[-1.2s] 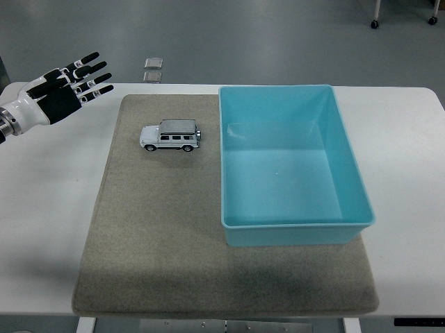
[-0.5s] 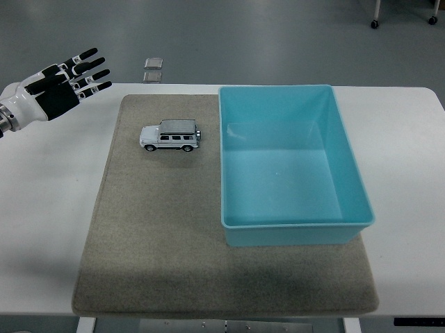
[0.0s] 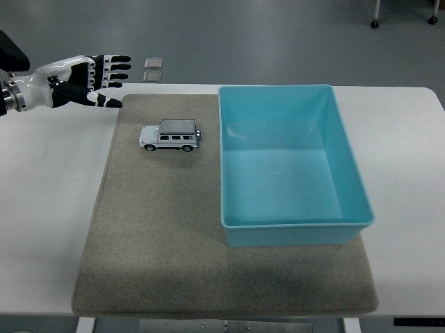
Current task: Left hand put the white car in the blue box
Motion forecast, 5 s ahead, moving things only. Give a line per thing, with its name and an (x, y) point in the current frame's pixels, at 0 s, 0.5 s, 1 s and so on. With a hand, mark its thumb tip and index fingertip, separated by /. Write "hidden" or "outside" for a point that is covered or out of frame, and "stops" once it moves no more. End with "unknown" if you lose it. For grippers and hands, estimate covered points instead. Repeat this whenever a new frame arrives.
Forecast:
white toy car: (170, 136) (170, 136) (170, 136) (170, 136) (170, 133) (166, 103) (201, 80) (256, 113) (269, 159) (264, 174) (264, 174)
black and white robot hand: (122, 105)/(130, 59) (144, 127)/(160, 80) (169, 151)/(193, 104) (172, 149)/(193, 115) (174, 144)/(189, 119) (168, 115)/(184, 88) (202, 94)/(223, 65) (255, 126)/(280, 99) (269, 162)/(302, 132) (256, 135)/(283, 94) (239, 74)/(250, 18)

